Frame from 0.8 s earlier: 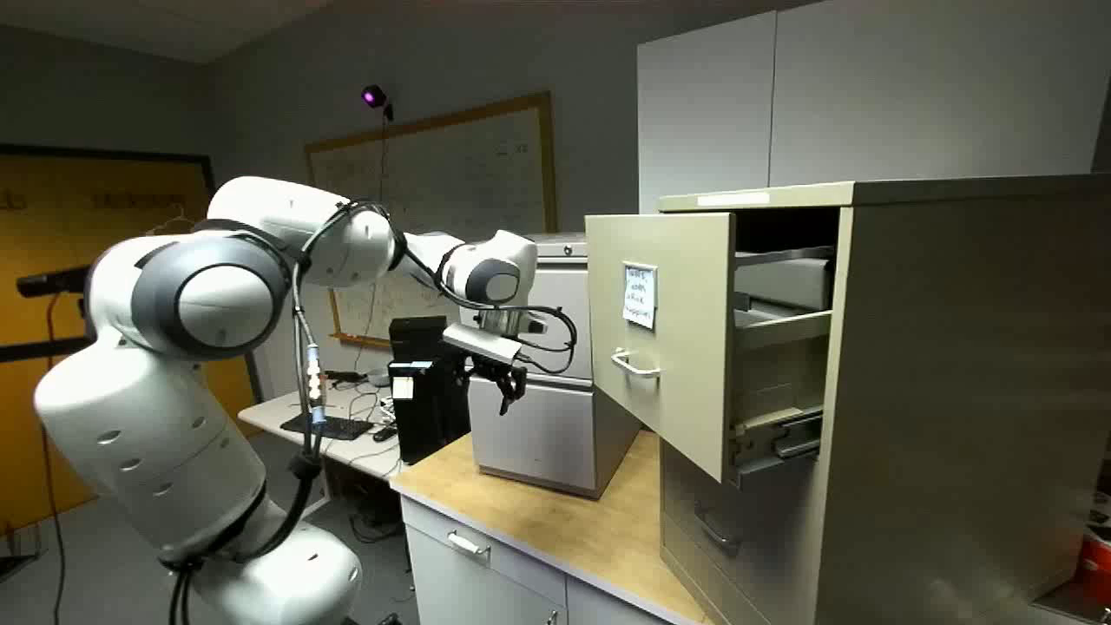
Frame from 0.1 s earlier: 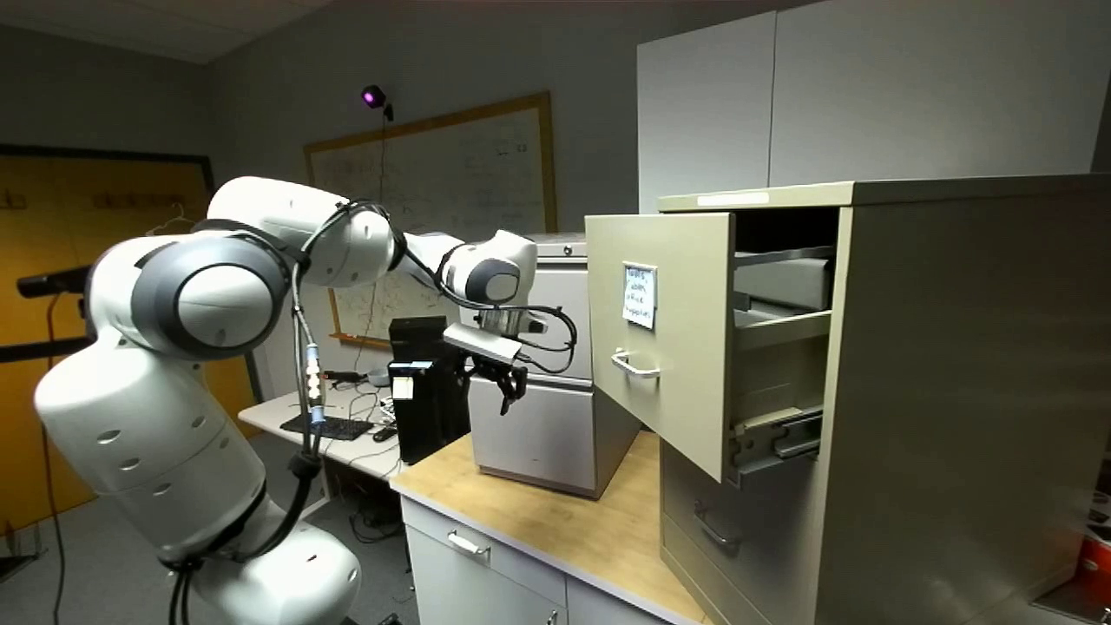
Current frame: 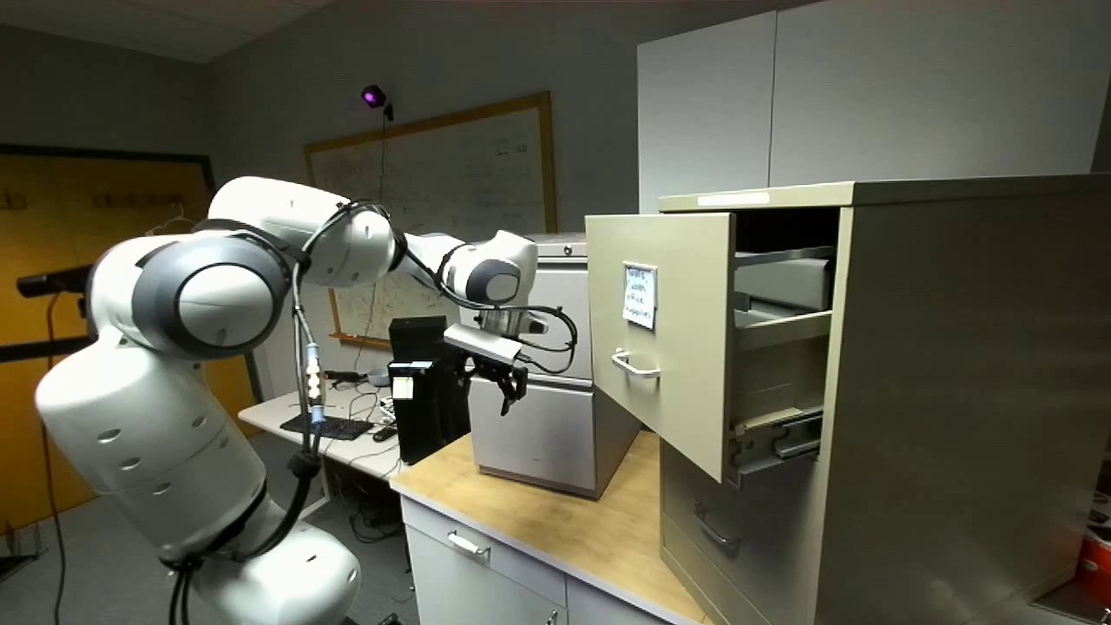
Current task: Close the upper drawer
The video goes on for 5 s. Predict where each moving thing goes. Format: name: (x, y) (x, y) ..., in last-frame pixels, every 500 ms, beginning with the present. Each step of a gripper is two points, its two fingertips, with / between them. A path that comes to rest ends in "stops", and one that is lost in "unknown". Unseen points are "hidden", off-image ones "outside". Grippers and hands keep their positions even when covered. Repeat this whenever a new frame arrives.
beige filing cabinet drawer with paper label: (703, 339) (703, 339) (703, 339) (703, 339) (703, 339) (703, 339) (703, 339) (703, 339) (707, 337) (717, 334) (728, 330)
gripper: (502, 413)/(465, 398) (520, 406)/(492, 399) (527, 385)/(521, 384) (536, 368)/(535, 368) (567, 357)/(567, 357) (591, 357)/(591, 356) (623, 356)/(622, 355) (648, 330)/(648, 330) (663, 323)/(663, 322) (677, 320)/(677, 320) (683, 308)/(682, 307)

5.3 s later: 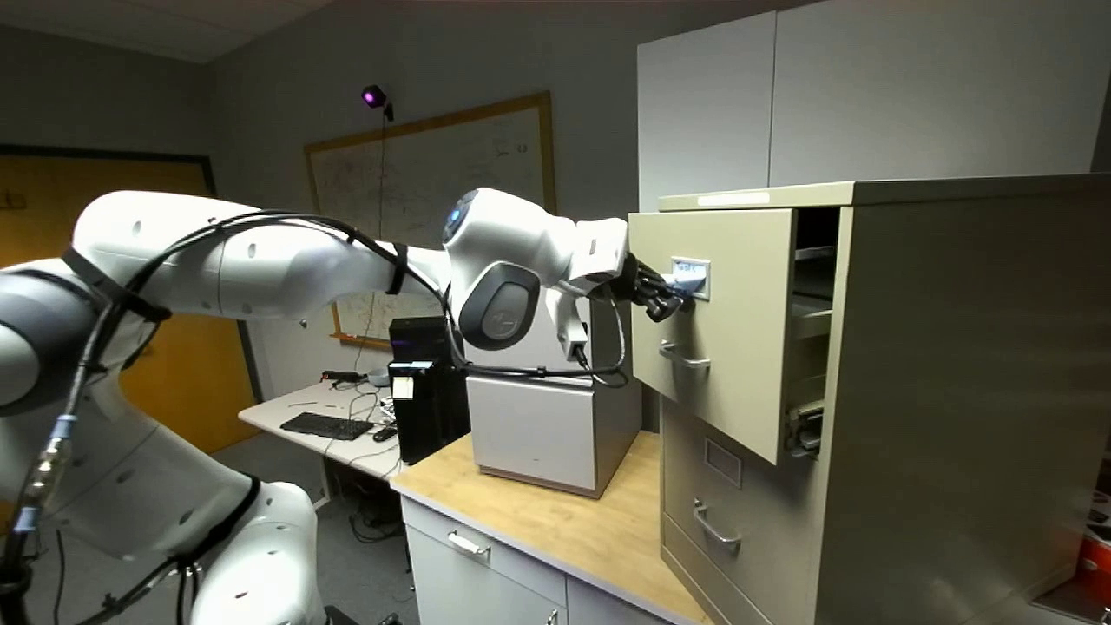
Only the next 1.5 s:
beige filing cabinet drawer with paper label: (736, 326) (742, 323) (749, 321) (757, 316)

